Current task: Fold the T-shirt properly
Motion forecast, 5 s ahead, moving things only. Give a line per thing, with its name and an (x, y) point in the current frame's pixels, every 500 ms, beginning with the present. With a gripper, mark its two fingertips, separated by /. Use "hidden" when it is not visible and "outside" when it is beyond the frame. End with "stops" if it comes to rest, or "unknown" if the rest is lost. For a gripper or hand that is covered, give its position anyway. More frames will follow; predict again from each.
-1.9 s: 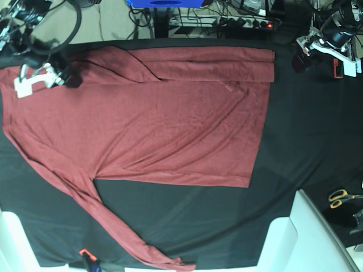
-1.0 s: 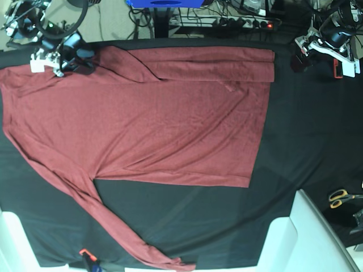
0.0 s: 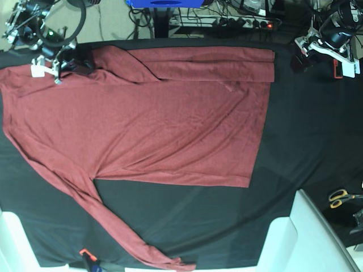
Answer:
robot's right gripper: (86, 74)/(86, 73) (81, 96)/(81, 95) (78, 117)/(78, 116) (80, 106)/(83, 87) (90, 89)/(94, 70) (101, 90)/(106, 71) (89, 85)/(96, 69) (99, 84)/(105, 73) (100, 77)/(100, 77) (101, 87)/(101, 86) (90, 92)/(90, 92)

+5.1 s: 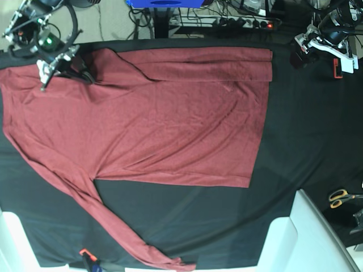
robot's left gripper: (315, 56)/(296, 66) (316, 56)/(296, 66) (315, 56)/(296, 66) (314, 55)/(294, 65) (316, 54)/(295, 58) (333, 101)/(301, 92) (316, 117)/(285, 105) (305, 103)/(274, 92) (305, 102)/(277, 91) (311, 109)/(282, 99) (293, 157)/(268, 159)
robot's right gripper: (88, 84)/(88, 84) (94, 103)/(94, 103) (91, 115)/(91, 115) (92, 123)/(92, 121) (50, 153)/(54, 138) outside outside (14, 147)/(1, 140) (11, 139)/outside (12, 136)/(8, 134) (11, 136)/(9, 135)

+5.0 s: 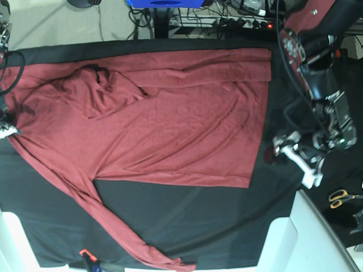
robot's left gripper: (293, 157)/(268, 159) (262, 170)/(240, 180) (248, 171)/(225, 181) (237, 163)/(237, 163) (250, 162)/(249, 162) (248, 161)/(248, 161) (252, 153)/(251, 153) (252, 153)/(252, 153) (253, 153)/(252, 153) (253, 153)/(252, 153) (254, 164)/(253, 164)
robot's right gripper: (11, 136)/(9, 135) (10, 136)/(8, 135) (9, 136)/(8, 135) (9, 136)/(7, 135) (5, 147)/(3, 147) (7, 138)/(5, 137) (12, 130)/(10, 129) (11, 159)/outside (30, 152)/(13, 148) (22, 150)/(22, 150) (19, 165)/(19, 165)

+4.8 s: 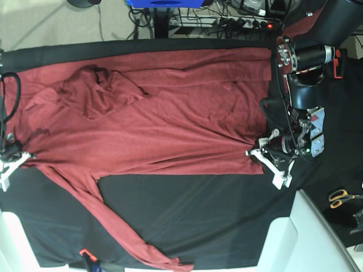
red long-sleeved T-shirt: (134, 128) (133, 129) (133, 129) (132, 129) (131, 129) (131, 129) (132, 129) (134, 131) (131, 130) (127, 124) (123, 115)
robot's left gripper: (253, 158)/(253, 158) (253, 165)/(252, 165) (253, 164)/(252, 164) (269, 161)/(252, 164) (267, 180)/(252, 186) (261, 172)/(246, 179) (249, 172)/(248, 172) (259, 190)/(258, 190) (258, 182)/(258, 182) (260, 160)/(259, 161) (269, 138)/(268, 138)
robot's right gripper: (21, 165)/(20, 165) (8, 168)/(8, 167) (9, 165)/(8, 165) (10, 162)/(9, 162) (9, 164)/(9, 164) (9, 167)/(9, 167) (9, 166)/(9, 166) (9, 170)/(9, 170) (7, 173)/(7, 173) (2, 163)/(2, 163) (5, 142)/(5, 142)

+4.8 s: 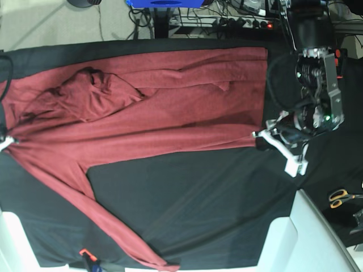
red long-sleeved T-shirt: (124, 117) (121, 112) (119, 108) (119, 107) stops
robot's left gripper: (259, 148)/(259, 148) (268, 123)/(268, 123) (265, 105)/(264, 105) (261, 100)/(260, 100) (265, 105)/(254, 105) (301, 108)/(282, 112) (301, 106)/(283, 110) (301, 103)/(283, 107) stops
robot's right gripper: (4, 151)/(3, 151) outside (5, 130)/(4, 129) (5, 125)/(5, 125) (5, 125)/outside outside (29, 188)/(16, 185) (49, 170)/(36, 167) (46, 161)/(45, 161) (53, 158)/(53, 158) (48, 149)/(48, 149)

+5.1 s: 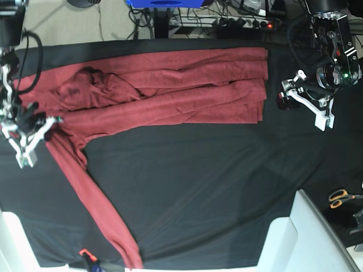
red long-sleeved T-shirt: (120, 104) (122, 103) (124, 103) (124, 103) (124, 103) (124, 103) (125, 102) (127, 100) (129, 99) stops
robot's right gripper: (49, 143)/(49, 144) (47, 117)/(47, 117) (57, 97)/(56, 97) (57, 97)/(42, 98) (59, 184)/(47, 182) (73, 170)/(59, 167) (70, 163)/(70, 163) (90, 150)/(90, 151) (112, 131)/(111, 131) (131, 107)/(130, 107) (138, 97)/(127, 100)

